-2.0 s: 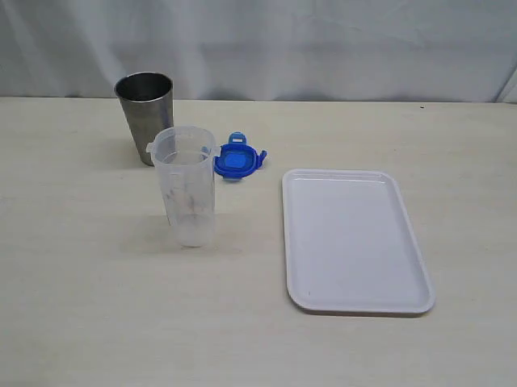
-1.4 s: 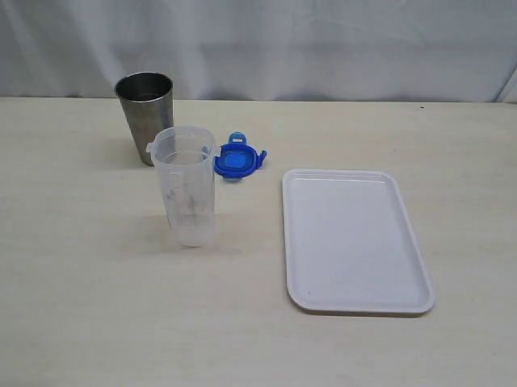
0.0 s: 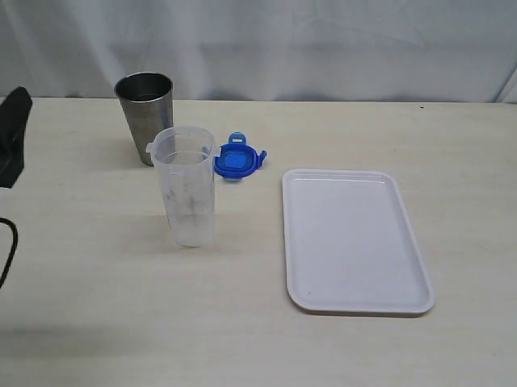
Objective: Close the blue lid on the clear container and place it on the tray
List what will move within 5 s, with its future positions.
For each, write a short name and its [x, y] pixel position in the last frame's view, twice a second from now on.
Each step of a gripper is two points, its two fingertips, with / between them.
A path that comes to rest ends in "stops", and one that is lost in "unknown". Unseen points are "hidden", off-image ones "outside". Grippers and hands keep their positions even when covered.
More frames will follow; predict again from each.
stainless steel cup: [148, 118] [148, 118] [148, 118] [148, 118] [148, 118] [148, 118] [148, 118] [148, 118] [149, 118] [139, 112] [142, 93]
robot's left gripper: outside/[25, 92] [23, 97]/[95, 111] [85, 113]/[141, 130] [118, 118]/[165, 135] [129, 102]/[173, 121] [141, 102]/[185, 122] [139, 101]/[180, 118] [144, 103]/[178, 118] [145, 102]/[180, 117] [134, 97]/[168, 110] [141, 74]/[175, 92]

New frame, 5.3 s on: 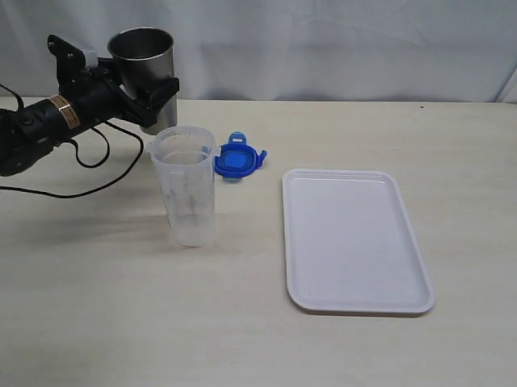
stainless steel cup: [146, 80] [149, 73] [124, 70] [128, 79] [132, 88] [143, 94] [149, 92] [150, 89] [151, 86] [152, 84] [153, 80]
robot's left gripper: [147, 60]/[180, 80] [151, 52]/[183, 76] [127, 49]/[160, 74] [125, 64]/[156, 88] [136, 68]/[163, 100] [153, 74]/[178, 110] [156, 71]/[180, 115] [156, 68]/[180, 116] [157, 63]/[179, 117] [157, 61]/[179, 116] [155, 55]/[176, 112]

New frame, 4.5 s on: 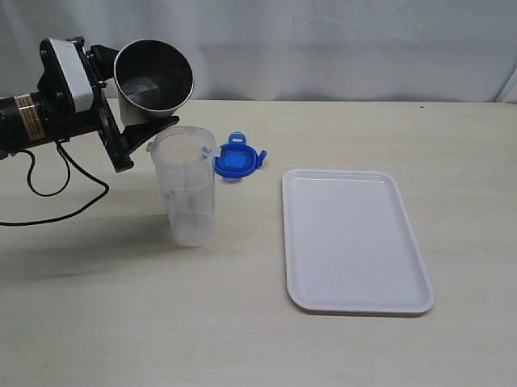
stainless steel cup: [152, 84] [153, 80] [153, 82] [153, 83] [153, 84] [152, 82] [151, 81] [150, 79] [124, 63] [103, 55] [80, 63]
robot's left gripper: [157, 61]/[179, 116] [155, 55]/[176, 112] [155, 53]/[175, 111] [155, 52]/[175, 111] [156, 52]/[174, 111] [154, 49]/[173, 108] [154, 49]/[173, 108] [152, 51]/[174, 108] [122, 36]/[159, 73] [89, 33]/[132, 45] [81, 51]/[121, 58]

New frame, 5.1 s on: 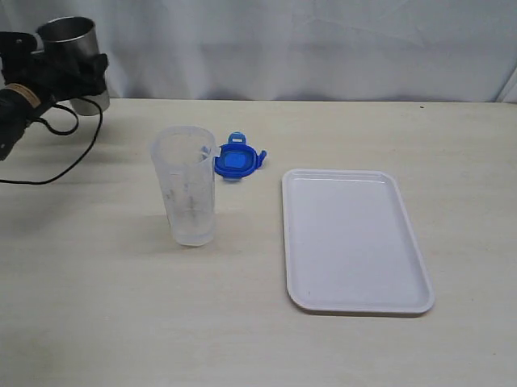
stainless steel cup: [75, 65] [53, 89] [45, 99] [47, 99] stops
robot's left gripper: [64, 50]/[105, 55] [31, 82]/[72, 87] [36, 85]/[76, 90] [39, 85]/[79, 92] [41, 87]/[80, 94] [37, 95]/[86, 103] [25, 108]/[74, 114] [37, 137]/[82, 143] [22, 126]/[70, 137] [65, 119]/[98, 122] [97, 100]/[137, 105]

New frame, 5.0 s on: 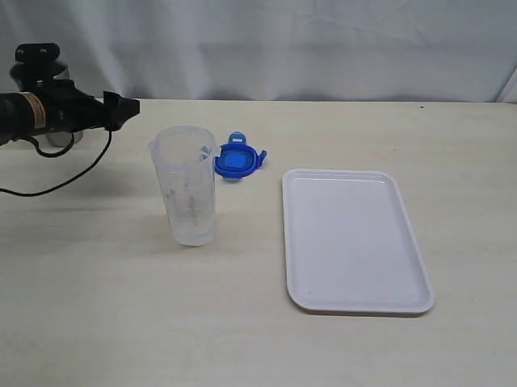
blue plastic lid: [237, 159] [237, 159] [237, 159] [237, 159] [237, 159] [237, 159] [237, 159] [237, 159] [237, 159] [233, 161] [223, 164]
robot's left gripper: [97, 100]/[137, 105] [141, 83]/[154, 85] [159, 61]/[170, 58] [219, 17]/[222, 17] outside outside [159, 93]/[172, 92] [179, 142]/[191, 141] [197, 144]/[216, 142] [205, 153]/[216, 152] [204, 155]/[205, 155]

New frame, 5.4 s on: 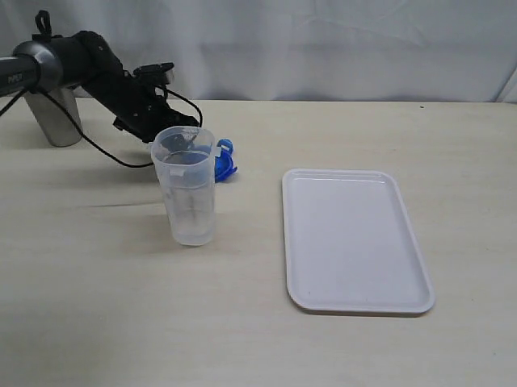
blue plastic lid: [212, 163] [176, 150] [143, 122] [126, 74] [114, 26] [124, 6] [154, 12] [176, 34] [194, 68] [176, 66] [193, 81]
robot's left gripper: [187, 146]/[188, 146] [155, 130]/[156, 130] [131, 92]/[132, 92] [110, 39]/[111, 40] outside outside outside outside/[142, 1] [184, 41]/[184, 43] [152, 44]/[152, 46] [172, 57]/[172, 59]

